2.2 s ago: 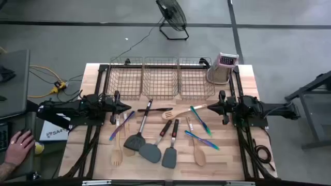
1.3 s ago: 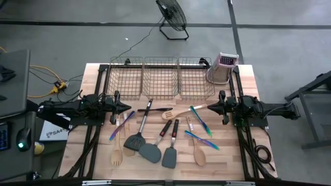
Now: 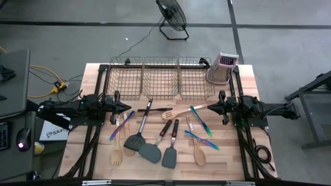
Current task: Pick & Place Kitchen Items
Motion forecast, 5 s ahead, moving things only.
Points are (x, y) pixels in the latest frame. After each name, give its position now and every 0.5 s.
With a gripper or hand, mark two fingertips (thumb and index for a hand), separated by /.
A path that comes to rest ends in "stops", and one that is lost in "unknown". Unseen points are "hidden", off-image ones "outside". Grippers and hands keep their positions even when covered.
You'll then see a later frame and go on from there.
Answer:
robot's right gripper: (207, 108)/(207, 108) (207, 108)/(207, 108) (207, 108)/(207, 108) (208, 108)/(208, 108) (210, 107)/(210, 107) (209, 106)/(209, 106) (206, 108)/(208, 106) (202, 115)/(205, 112) (201, 121)/(205, 119) (199, 123)/(203, 120) (196, 119)/(201, 116)

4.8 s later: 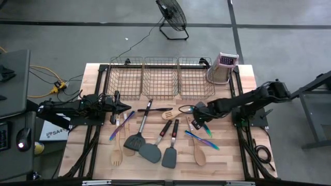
iridescent table knife: (201, 121) (201, 121) (201, 121) (201, 121) (201, 121) (201, 121) (197, 115) (190, 99) (192, 78) (198, 70) (197, 75)
robot's right gripper: (197, 122)/(201, 118) (196, 119)/(200, 116) (195, 119)/(199, 117) (196, 118)/(200, 116) (198, 117)/(199, 116) (198, 117)/(199, 116) (195, 115)/(195, 115) (185, 94)/(186, 94) (190, 72)/(190, 72) (195, 67)/(196, 67) (194, 72)/(195, 71)

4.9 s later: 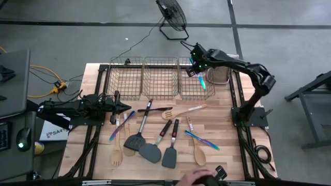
iridescent table knife: (198, 74) (196, 78) (195, 79) (195, 80) stops
hand on the left: (204, 185)/(213, 173) (199, 181)/(207, 169) (195, 177)/(203, 165) (195, 176)/(203, 165) (196, 175)/(204, 164) outside outside outside outside outside outside
robot's right gripper: (194, 71)/(195, 70) (193, 75)/(194, 74) (192, 77)/(192, 76) (191, 77)/(192, 77) (191, 77)/(192, 76) (189, 73)/(191, 72) (195, 95)/(199, 90) (203, 120)/(205, 114) (203, 138)/(203, 132) (201, 141)/(201, 134) (199, 142)/(200, 135)

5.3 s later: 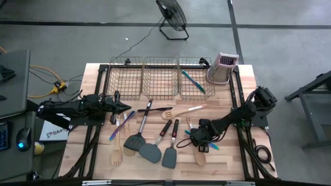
iridescent table knife: (202, 140) (203, 140) (201, 138) (200, 137) (198, 122) (195, 107) (194, 92) (196, 76) (196, 70) (196, 75) (196, 78)
hand on the left: outside outside outside outside outside outside outside outside (207, 185)/(217, 185) (205, 184)/(213, 175) (202, 180)/(209, 170)
robot's right gripper: (199, 142)/(199, 135) (198, 139)/(199, 136) (198, 138)/(198, 137) (196, 137)/(196, 136) (192, 125)/(192, 125) (191, 108)/(191, 107) (190, 89)/(190, 89) (195, 73)/(195, 72) (193, 69)/(194, 69) (193, 75)/(193, 74) (193, 78)/(193, 78)

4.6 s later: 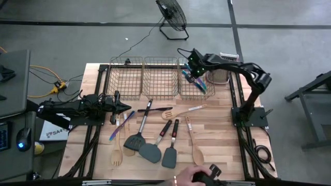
hand on the left: (205, 184)/(212, 173) (202, 179)/(208, 169) (200, 176)/(206, 167) (200, 176)/(205, 167) (200, 176)/(206, 168) (201, 177)/(206, 168) (203, 182)/(210, 176) outside outside outside outside
robot's right gripper: (193, 75)/(193, 75) (193, 78)/(193, 78) (192, 79)/(193, 78) (192, 79)/(192, 79) (192, 80)/(193, 79) (192, 81)/(194, 80) (191, 78)/(193, 76) (191, 81)/(196, 79) (196, 101)/(201, 96) (197, 118)/(203, 114) (196, 136)/(204, 131)

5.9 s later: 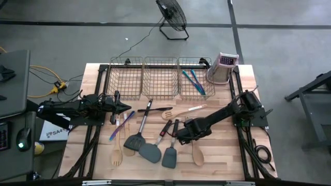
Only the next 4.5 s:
solid wooden spoon: (194, 143) (194, 142) (194, 142) (194, 140) (191, 131) (184, 108) (175, 84) (167, 66) (161, 69) (162, 73)
robot's right gripper: (189, 140)/(197, 136) (191, 138)/(196, 136) (192, 137)/(194, 137) (192, 135)/(193, 135) (188, 127)/(190, 126) (182, 105)/(183, 104) (173, 81)/(174, 80) (163, 65)/(164, 64) (159, 69)/(160, 68) (161, 73)/(162, 72)

